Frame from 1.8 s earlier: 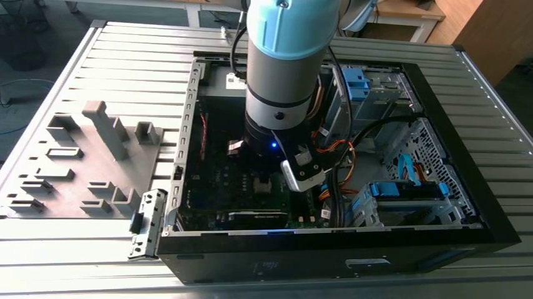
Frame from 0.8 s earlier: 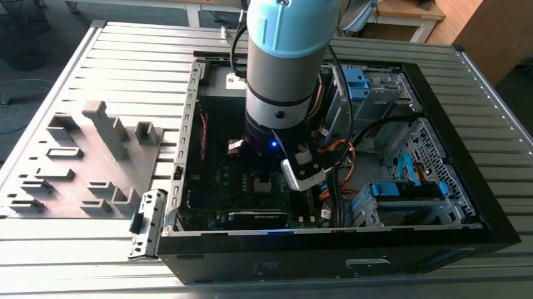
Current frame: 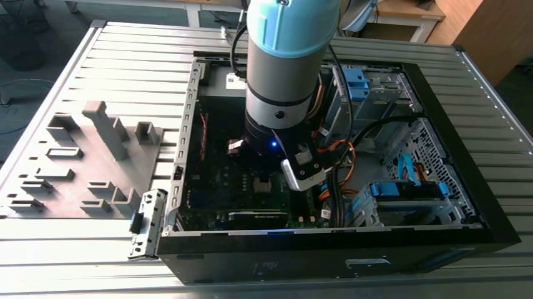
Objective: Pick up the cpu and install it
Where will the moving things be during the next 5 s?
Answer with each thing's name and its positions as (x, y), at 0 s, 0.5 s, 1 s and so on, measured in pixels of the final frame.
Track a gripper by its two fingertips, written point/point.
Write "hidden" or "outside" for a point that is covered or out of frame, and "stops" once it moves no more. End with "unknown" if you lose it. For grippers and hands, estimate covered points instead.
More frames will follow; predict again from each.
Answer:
gripper: (267, 180)/(267, 180) (267, 179)/(267, 179) (267, 179)/(267, 179) (267, 178)/(267, 178) (267, 178)/(267, 178) (267, 178)/(267, 178) (268, 177)/(268, 177) (272, 176)/(271, 176) (276, 174)/(276, 174) stops

